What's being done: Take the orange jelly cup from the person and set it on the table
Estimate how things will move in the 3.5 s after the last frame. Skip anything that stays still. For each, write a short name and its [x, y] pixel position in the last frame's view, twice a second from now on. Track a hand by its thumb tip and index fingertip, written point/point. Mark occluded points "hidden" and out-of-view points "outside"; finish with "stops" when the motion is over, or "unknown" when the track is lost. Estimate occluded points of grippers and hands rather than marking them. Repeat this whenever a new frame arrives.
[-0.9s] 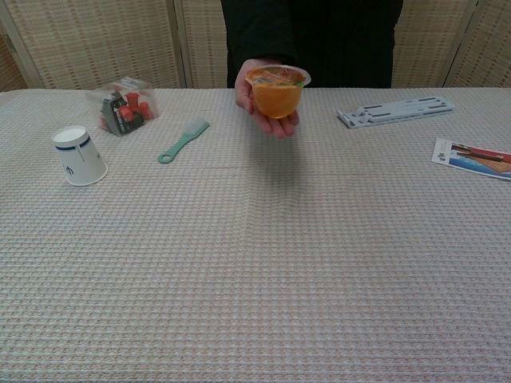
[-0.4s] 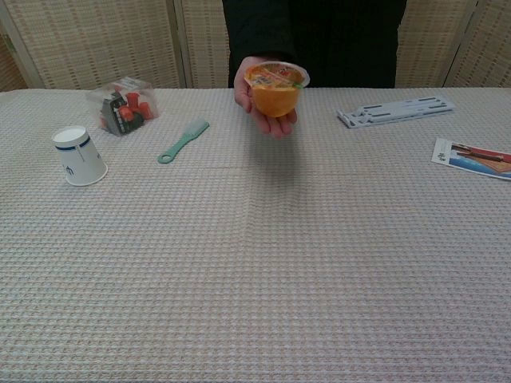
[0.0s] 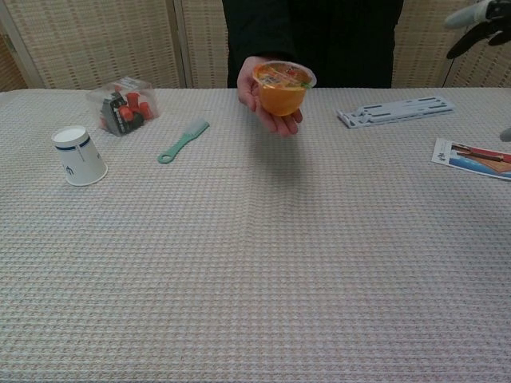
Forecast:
orange jelly cup: [283, 87] [286, 83] [285, 83] [293, 73] [394, 101] [411, 150] [421, 165] [422, 167]
human hand: [253, 110]/[273, 131] [255, 106]/[277, 128] [253, 106]/[276, 127] [252, 106]/[279, 120] [248, 110]/[271, 128] [244, 109]/[267, 127] [244, 108]/[267, 124] [241, 106]/[262, 122]
five-fingered robot hand: [501, 137]/[445, 24] [324, 109]/[281, 32] [271, 105]/[241, 45] [275, 79]/[259, 62] [379, 111]/[356, 93] [394, 159]/[372, 137] [440, 157]/[411, 103] outside

